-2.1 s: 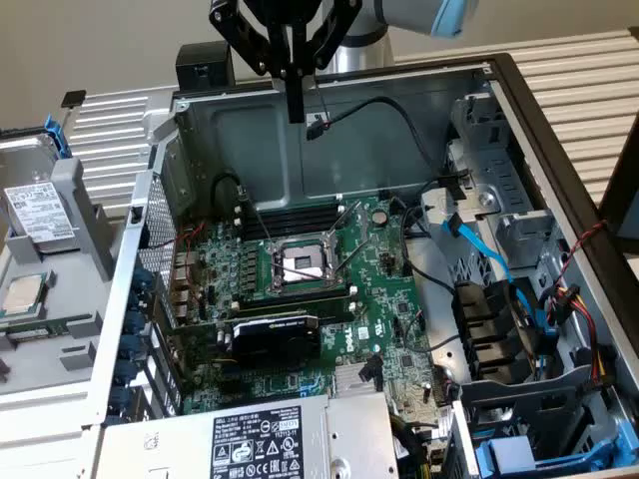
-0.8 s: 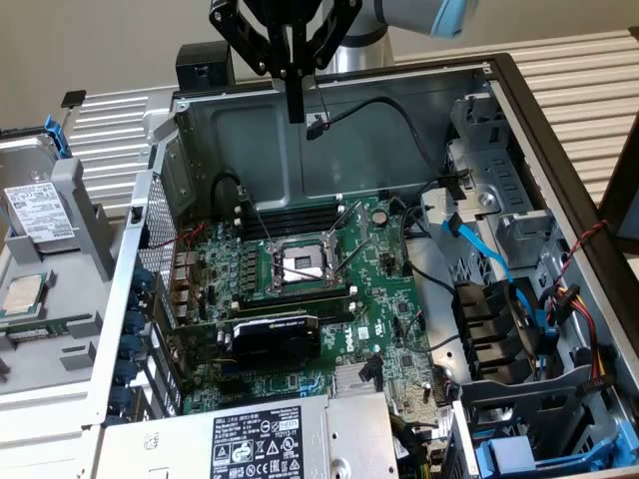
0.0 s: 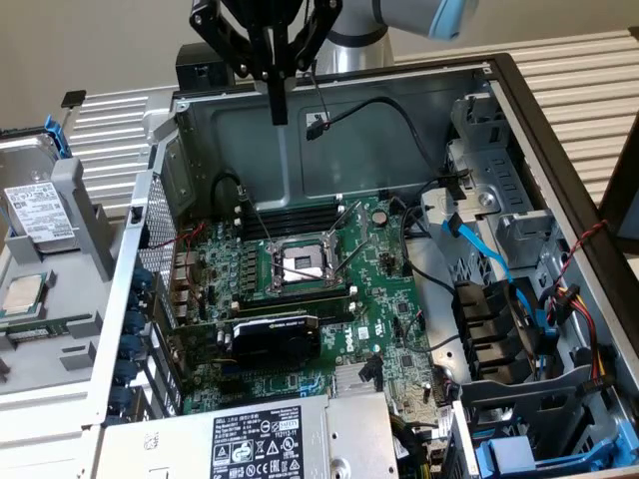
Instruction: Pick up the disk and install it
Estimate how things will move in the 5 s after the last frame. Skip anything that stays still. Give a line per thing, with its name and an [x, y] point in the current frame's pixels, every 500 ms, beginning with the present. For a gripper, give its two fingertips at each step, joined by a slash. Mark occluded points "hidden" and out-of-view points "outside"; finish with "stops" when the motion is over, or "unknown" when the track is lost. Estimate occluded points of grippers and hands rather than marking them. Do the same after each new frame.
black robot gripper: [277, 124]/[285, 124] [255, 126]/[263, 126] [233, 129]/[240, 129] [216, 129]/[223, 128] [203, 126]/[211, 125] [180, 128]/[187, 127] [157, 130]/[164, 129] [133, 133]/[140, 131] [111, 136]/[118, 134] [96, 133]/[103, 131] [86, 126]/[94, 125]

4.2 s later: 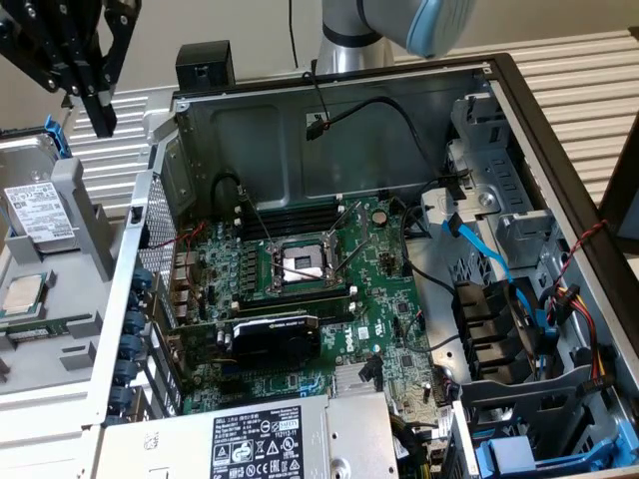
black robot gripper: [102, 137]/[109, 135] [92, 130]/[100, 129] [83, 124]/[90, 123] [72, 118]/[80, 117] [58, 115]/[65, 114] [46, 109]/[54, 108] [35, 104]/[43, 103] [24, 97]/[32, 96] [14, 91]/[21, 90] [3, 85]/[10, 84] [0, 78]/[4, 77]

